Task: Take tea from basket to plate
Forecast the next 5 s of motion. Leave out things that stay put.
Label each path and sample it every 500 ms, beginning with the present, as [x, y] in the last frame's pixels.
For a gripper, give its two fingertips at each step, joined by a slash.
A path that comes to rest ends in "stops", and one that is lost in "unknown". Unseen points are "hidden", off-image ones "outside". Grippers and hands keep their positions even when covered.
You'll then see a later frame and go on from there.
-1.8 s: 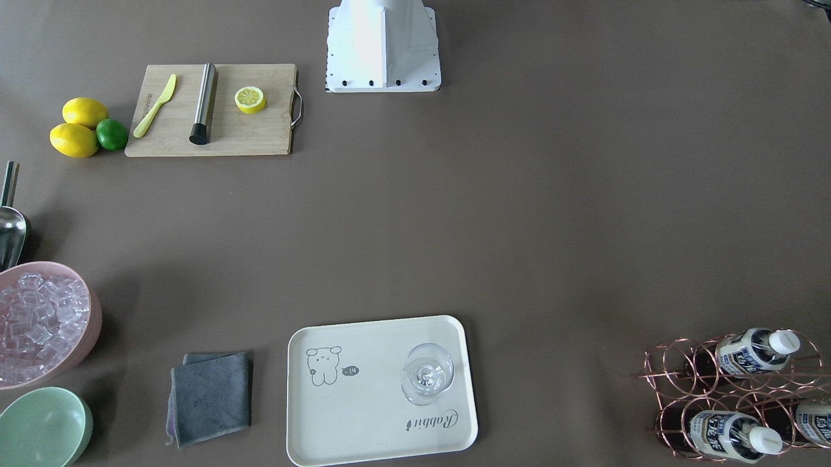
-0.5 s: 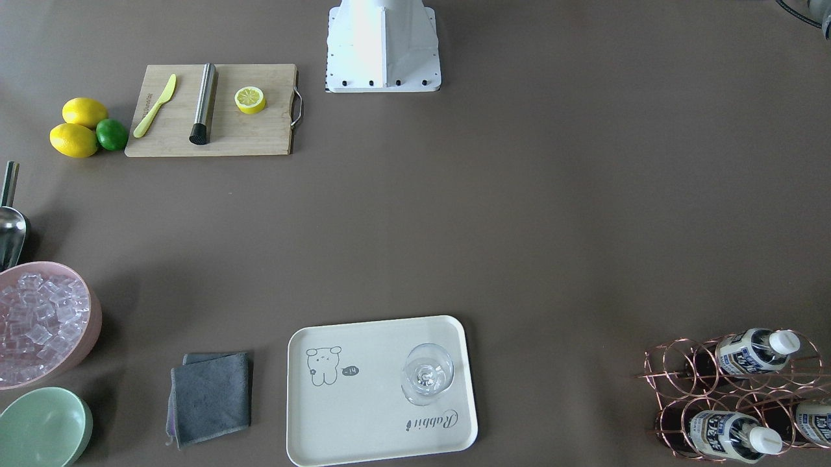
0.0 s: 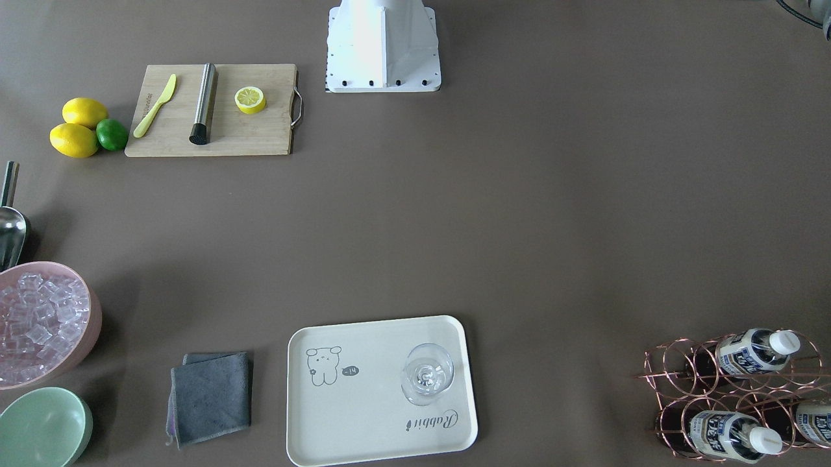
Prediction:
copper wire basket: [743, 396] [745, 391] [748, 386] [750, 378] [743, 293] [724, 239] [612, 208] [488, 179] [445, 167] [407, 156] [396, 157]
white-capped tea bottle: [722, 433] [726, 429] [731, 425] [735, 418] [727, 333] [697, 273] [574, 236] [439, 202] [395, 191] [356, 180] [347, 179]
white-capped tea bottle: [744, 354] [750, 352] [756, 350] [762, 344] [758, 263] [725, 206] [611, 177] [488, 152] [445, 142] [405, 134] [395, 133]
white-capped tea bottle: [813, 423] [816, 419] [819, 415] [822, 408] [821, 317] [801, 250] [680, 222] [545, 200] [499, 189] [457, 179] [447, 177]
right gripper: outside outside outside outside outside outside outside [518, 105]/[517, 88] [457, 94]/[456, 79] [403, 85]/[402, 70] [395, 88]/[393, 73]

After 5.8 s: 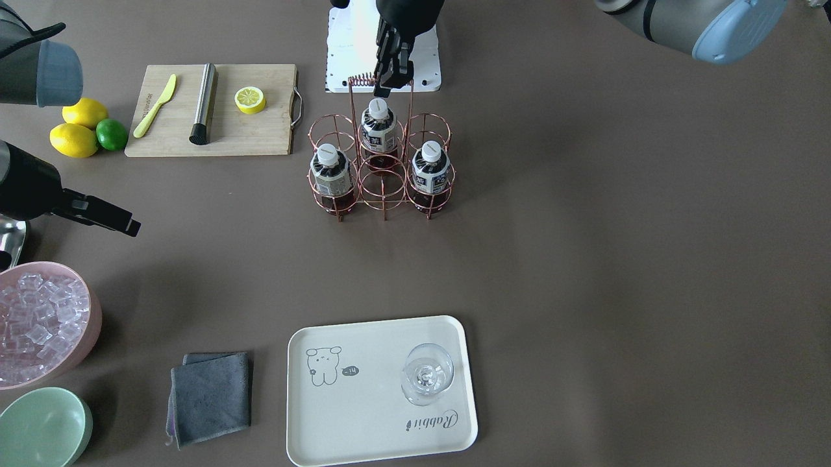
copper wire basket: [380, 158] [381, 159] [381, 159] [382, 160] [382, 160] [382, 160] [382, 161] [382, 161] [382, 161] [386, 163] [419, 178]
white-capped tea bottle: [332, 178] [333, 179] [333, 180] [334, 181] [335, 181] [335, 181] [334, 180] [327, 208] [320, 242] [314, 277] [324, 315]
white-capped tea bottle: [379, 132] [379, 133] [379, 134] [379, 135] [379, 135] [379, 135] [379, 136] [380, 137] [380, 137] [384, 139] [418, 153]
white-capped tea bottle: [430, 175] [431, 176] [432, 177] [432, 178] [432, 178] [432, 178] [432, 178] [433, 178] [433, 178] [438, 180] [477, 198]
left gripper: [136, 233]/[139, 224] [211, 213]/[214, 203] [285, 192]/[288, 181] [337, 175]/[341, 164] [338, 167]/[342, 156] [339, 161]/[342, 151] [338, 159]/[342, 148] [325, 192]/[331, 179] [310, 233]/[319, 218] [299, 274]/[310, 256] [321, 314]/[329, 296]
right gripper: [382, 92]/[380, 78] [383, 94]/[382, 80] [385, 96]/[383, 82] [386, 98]/[384, 83] [386, 99]/[384, 85] [386, 100]/[384, 86] [386, 100]/[384, 86] [386, 100]/[385, 86] [387, 101]/[386, 86] [394, 102]/[393, 88] [446, 111]/[444, 95]

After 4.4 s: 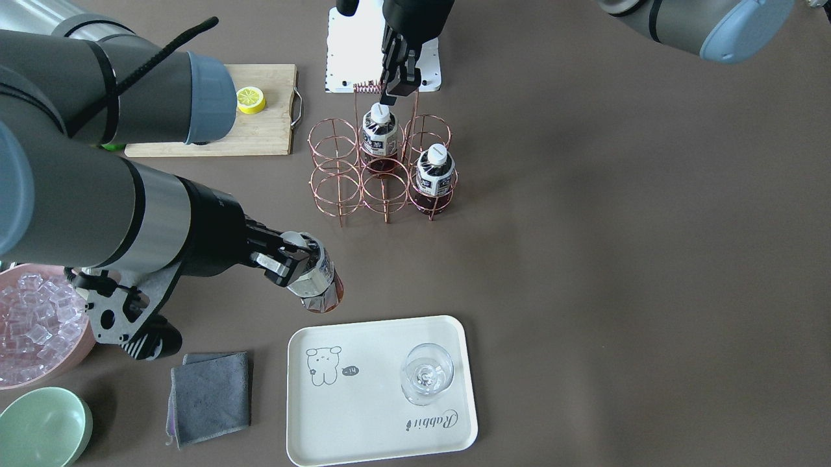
copper wire basket: [382, 161] [415, 176] [448, 191] [519, 206] [628, 224] [701, 251] [753, 282] [776, 313] [776, 346] [770, 378] [768, 391]
white-capped tea bottle: [313, 272] [323, 311] [332, 349] [335, 368] stops
white-capped tea bottle: [380, 137] [414, 151] [448, 165] [519, 177] [627, 190] [703, 218] [760, 252] [789, 285] [792, 318] [786, 348] [783, 361]
white-capped tea bottle: [434, 178] [472, 196] [511, 214] [588, 227] [704, 236] [769, 266] [806, 306] [824, 344] [824, 379] [821, 416] [819, 431]
left gripper: [296, 270]/[308, 252] [318, 309]/[326, 292] [340, 349]/[345, 332] [351, 366]/[355, 350] [358, 365]/[362, 349] [270, 322]/[272, 303] [140, 262]/[137, 238] outside outside outside outside
right gripper: [388, 101]/[387, 87] [440, 110]/[438, 94] [492, 118]/[490, 101] [598, 122]/[594, 101] [758, 131]/[750, 105] outside outside outside outside outside outside

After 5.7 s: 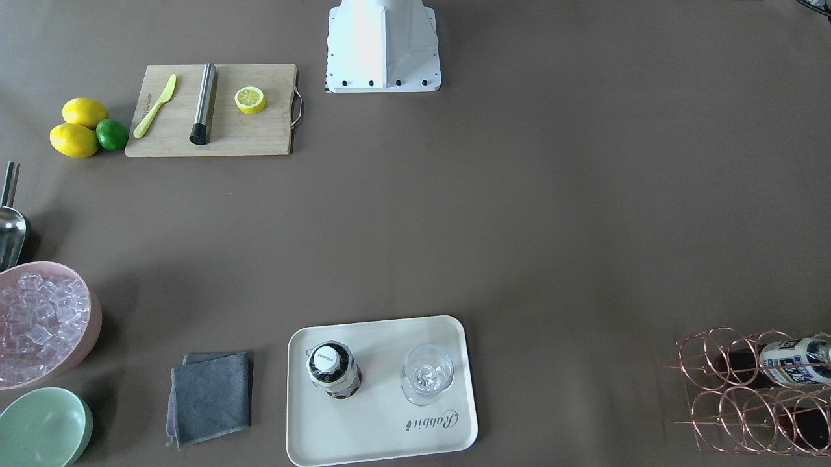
copper wire basket: [771, 390] [767, 387] [763, 384] [759, 381] stops
white-capped tea bottle: [786, 362] [779, 359] [772, 355] [767, 353] stops
white-capped tea bottle: [822, 428] [820, 422] [819, 417] stops

